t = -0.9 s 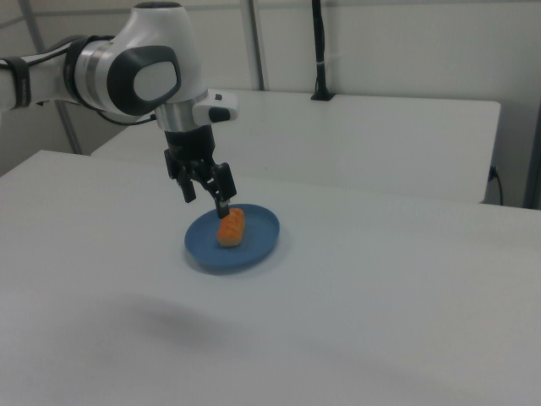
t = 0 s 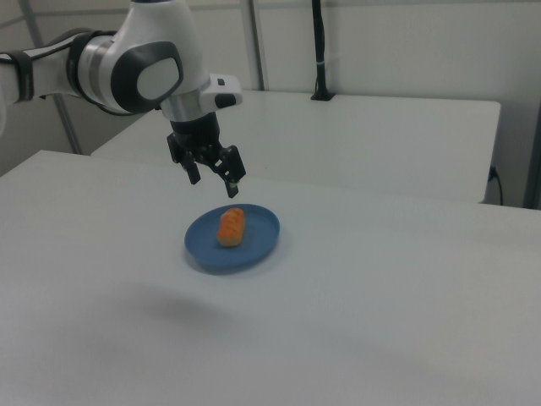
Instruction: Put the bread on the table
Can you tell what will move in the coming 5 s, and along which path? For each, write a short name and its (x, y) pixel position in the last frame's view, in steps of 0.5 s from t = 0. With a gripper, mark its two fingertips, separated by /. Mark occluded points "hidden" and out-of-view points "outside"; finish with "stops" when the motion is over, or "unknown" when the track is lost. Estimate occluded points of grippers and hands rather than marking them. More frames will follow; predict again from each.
golden bread roll: (231, 228) (231, 228) (231, 228) (231, 228) (231, 228) (231, 225) (230, 209) (229, 194) (226, 181) (198, 201) (170, 220)
gripper: (234, 194)/(200, 182) (237, 195)/(201, 188) (249, 207)/(215, 204) (244, 220)/(211, 218) (248, 225)/(216, 223) (244, 230)/(226, 230) (236, 229)/(232, 229) (238, 208)/(234, 208) (233, 180)/(229, 180) (218, 172)/(214, 171) (179, 206)/(175, 205)

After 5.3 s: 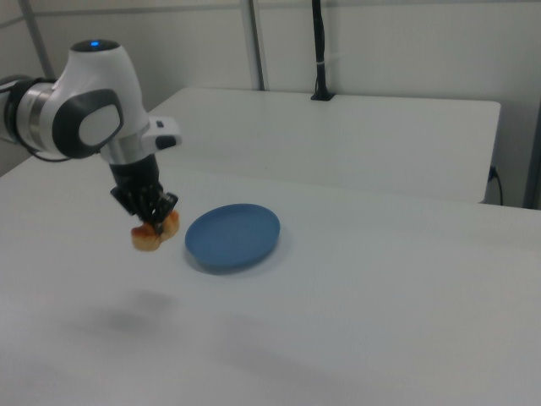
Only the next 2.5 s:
golden bread roll: (156, 231) (152, 264) (149, 298) (149, 312) (150, 316) (151, 320)
gripper: (159, 235)/(155, 234) (140, 283)/(136, 282) (149, 302)/(145, 301) (157, 316)/(152, 315) (171, 322)/(146, 314) (175, 319)/(143, 310)

